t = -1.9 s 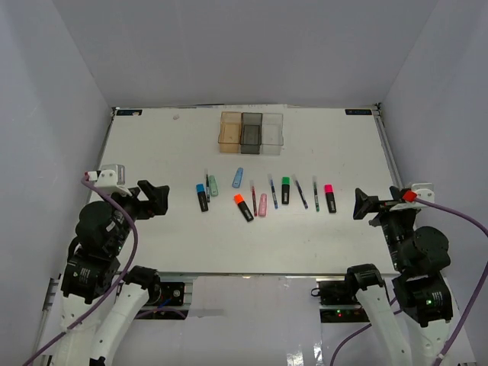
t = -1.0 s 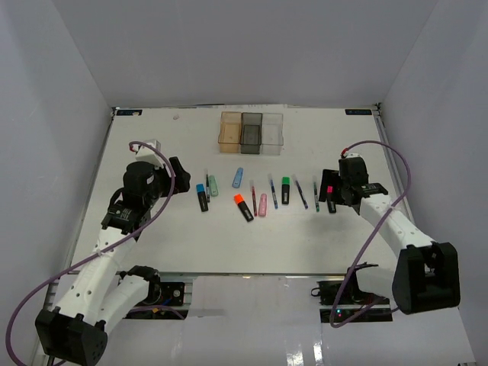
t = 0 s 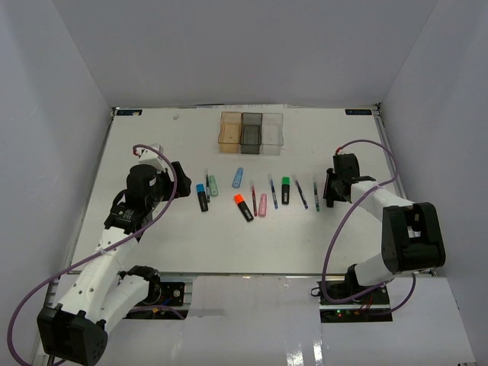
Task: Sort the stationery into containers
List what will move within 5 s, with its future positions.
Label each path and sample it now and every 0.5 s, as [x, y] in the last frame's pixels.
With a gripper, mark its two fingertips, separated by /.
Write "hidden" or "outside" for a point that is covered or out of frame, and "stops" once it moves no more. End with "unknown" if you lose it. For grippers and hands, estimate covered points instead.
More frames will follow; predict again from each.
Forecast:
pink-capped highlighter: [330, 193] [296, 145] [273, 127] [271, 133] [271, 133] [271, 133] [271, 133] [271, 133] [276, 134] hidden [277, 134]
green-capped highlighter: [285, 191] [285, 191] [285, 191] [285, 191] [285, 191] [285, 191] [285, 184] [272, 138] [268, 132] hidden [268, 137]
robot's right gripper: [326, 195]/[332, 196] [295, 133]/[301, 134] [271, 129]/[276, 130] [266, 126]/[280, 128] [285, 163]/[300, 164] [282, 193]/[295, 194] [284, 192]/[290, 192] [268, 132]/[274, 132] [266, 128]/[276, 129] [265, 140]/[276, 140] [241, 199]/[252, 194]

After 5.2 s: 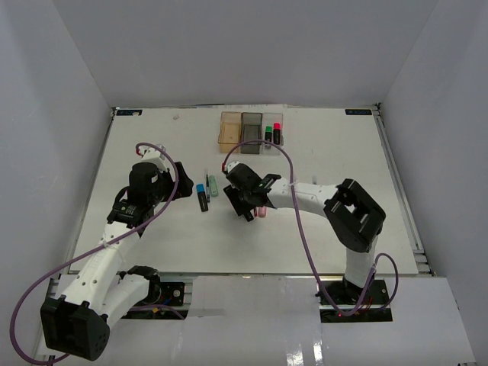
orange-capped highlighter: [243, 207] [243, 207] [252, 159] [270, 120] hidden [274, 132] stops
robot's left gripper: [168, 185]/[192, 182] [168, 185]/[191, 182] [168, 185]/[192, 182] [168, 185]/[192, 182] [167, 185]/[190, 181] [142, 181]/[167, 172] [141, 181]/[165, 171] [144, 181]/[168, 172] [147, 182]/[172, 173] stops
robot's right gripper: [237, 209]/[247, 203] [239, 210]/[245, 207] [249, 158]/[256, 156] [265, 123]/[276, 123] [258, 138]/[270, 138] [199, 190]/[210, 184] [197, 197]/[208, 191] [196, 198]/[205, 192] [202, 200]/[212, 194] [215, 206]/[224, 201] [214, 208]/[222, 202]

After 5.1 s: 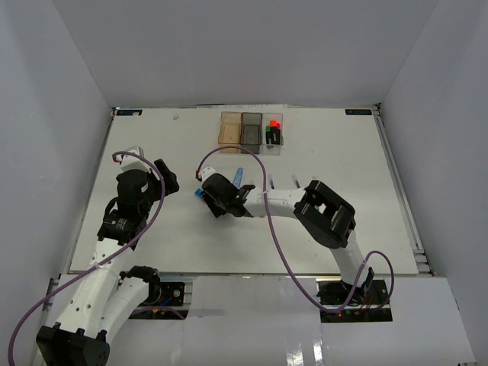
blue-capped highlighter: [207, 201] [219, 207] [225, 215] [224, 214] [270, 138] [268, 133] [265, 138] stops
robot's left gripper: [149, 182]/[174, 174] [150, 182]/[174, 174] [151, 183]/[175, 175] [152, 183]/[176, 175] [156, 183]/[180, 177] [159, 184]/[183, 178] [181, 189]/[202, 183] [190, 194]/[209, 186] [198, 188]/[210, 182] [200, 188]/[209, 184] [203, 185]/[211, 180]
robot's right gripper: [213, 208]/[221, 202] [225, 217]/[229, 213] [228, 223]/[235, 218] [226, 218]/[231, 213] [268, 141]/[274, 140] [269, 134]/[280, 133] [286, 133]/[301, 131] [308, 180]/[330, 177] [307, 190]/[329, 187] stops

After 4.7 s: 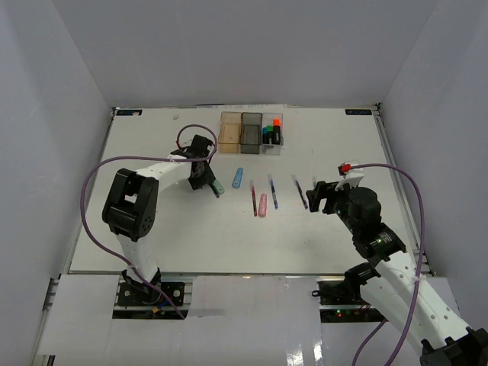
black pen: [210, 184] [211, 181] [213, 178] [213, 178] [207, 182] [205, 185] [205, 185] [204, 186] [213, 165] [227, 133] [235, 131]
robot's left gripper: [201, 186]/[210, 182] [204, 183]/[212, 179] [206, 181]/[214, 177] [210, 178]/[213, 176] [203, 184]/[205, 183] [195, 188]/[205, 184] [196, 183]/[208, 179] [200, 189]/[208, 186] [204, 185]/[205, 185] [228, 112]/[230, 112] [231, 132]/[235, 132]

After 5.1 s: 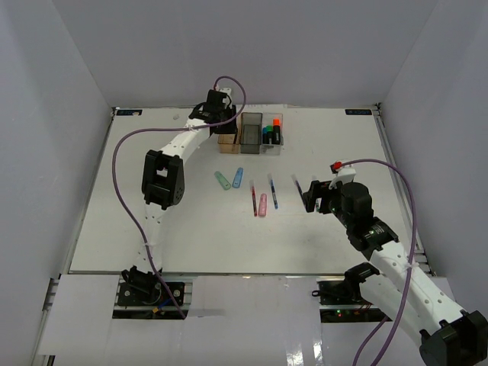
red pen: [254, 198] [254, 198] [254, 198] [253, 198] [247, 188] [228, 127] [228, 131] [227, 136] stops
green pen: [316, 194] [316, 194] [316, 194] [316, 194] [316, 194] [316, 194] [316, 194] [316, 194] [315, 192] [313, 181] [304, 170]
robot's left gripper: [228, 131]/[237, 131] [224, 138]/[239, 136] [248, 188]/[261, 187] [249, 195]/[256, 194] [248, 190]/[249, 190] [228, 119]/[229, 118] [225, 120]/[232, 121] [218, 132]/[234, 132] [195, 149]/[218, 148] [196, 171]/[219, 169] [234, 177]/[254, 173]
robot's right gripper: [304, 193]/[325, 190] [305, 192]/[327, 188] [306, 192]/[328, 189] [306, 192]/[328, 189] [306, 192]/[328, 189] [306, 193]/[327, 190] [303, 196]/[324, 192] [306, 199]/[327, 197] [316, 206]/[329, 206] [320, 205]/[321, 205] [303, 187]/[304, 186]

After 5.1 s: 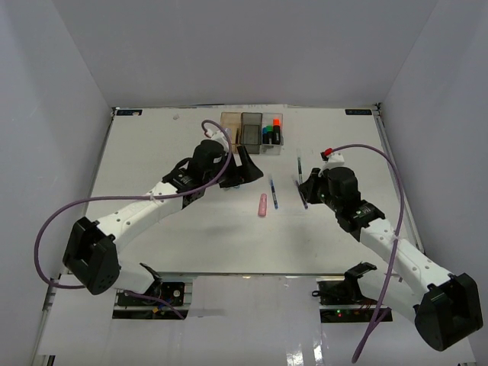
green pen: [300, 169] [289, 167] [288, 167] [269, 156] [226, 127] [229, 132] [233, 136] [233, 136] [233, 136] [233, 136] hidden
purple pen: [300, 192] [300, 192] [300, 192] [300, 192] [300, 192] [300, 192] [300, 192] [297, 192] [292, 189] [285, 186] [270, 165]
robot's left gripper: [242, 177]/[261, 173] [275, 171]/[290, 168] [292, 172]/[294, 172] [272, 156]/[274, 156] [226, 122]/[228, 122] [225, 125]/[233, 126] [217, 125]/[236, 125] [203, 161]/[225, 158] [249, 189]/[270, 188] [278, 182]/[292, 180] [286, 177]/[288, 177]
robot's right gripper: [301, 186]/[302, 186] [290, 187]/[291, 187] [289, 187]/[290, 187] [290, 191]/[309, 189] [298, 197]/[318, 194] [299, 201]/[318, 197] [299, 203]/[314, 200] [303, 201]/[303, 201] [291, 197]/[292, 197] [286, 195]/[287, 195] [280, 196]/[291, 194]

